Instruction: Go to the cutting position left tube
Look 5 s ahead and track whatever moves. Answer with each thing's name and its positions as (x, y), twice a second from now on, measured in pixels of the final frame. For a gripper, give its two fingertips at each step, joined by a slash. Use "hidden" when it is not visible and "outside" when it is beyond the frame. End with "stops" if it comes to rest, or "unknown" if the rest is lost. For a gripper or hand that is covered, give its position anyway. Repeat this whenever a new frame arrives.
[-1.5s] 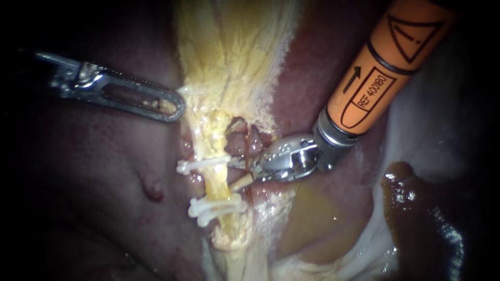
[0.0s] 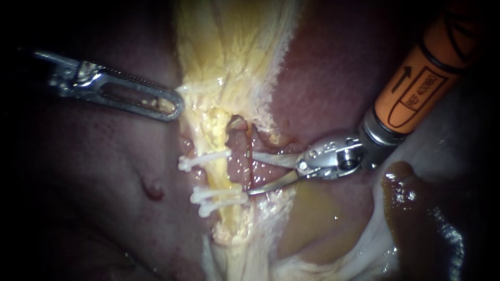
right gripper: (254, 155)/(247, 193) (256, 154)/(254, 195) (254, 157)/(254, 198) (235, 162)/(237, 203) (229, 160)/(231, 201) (228, 161)/(230, 199) (227, 162)/(226, 200) (219, 170)/(219, 209) (204, 173)/(205, 210) (183, 173)/(188, 213) (170, 174)/(178, 212)

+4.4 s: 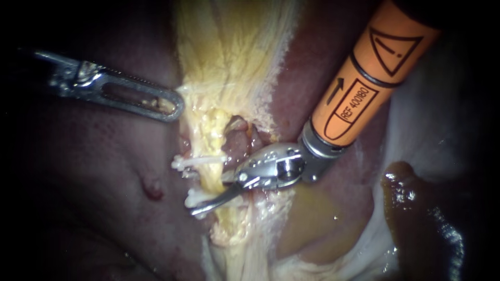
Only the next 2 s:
right gripper: (186, 173)/(191, 213) (171, 173)/(179, 212) (167, 177)/(176, 216) (162, 184)/(173, 226) (162, 184)/(173, 226)

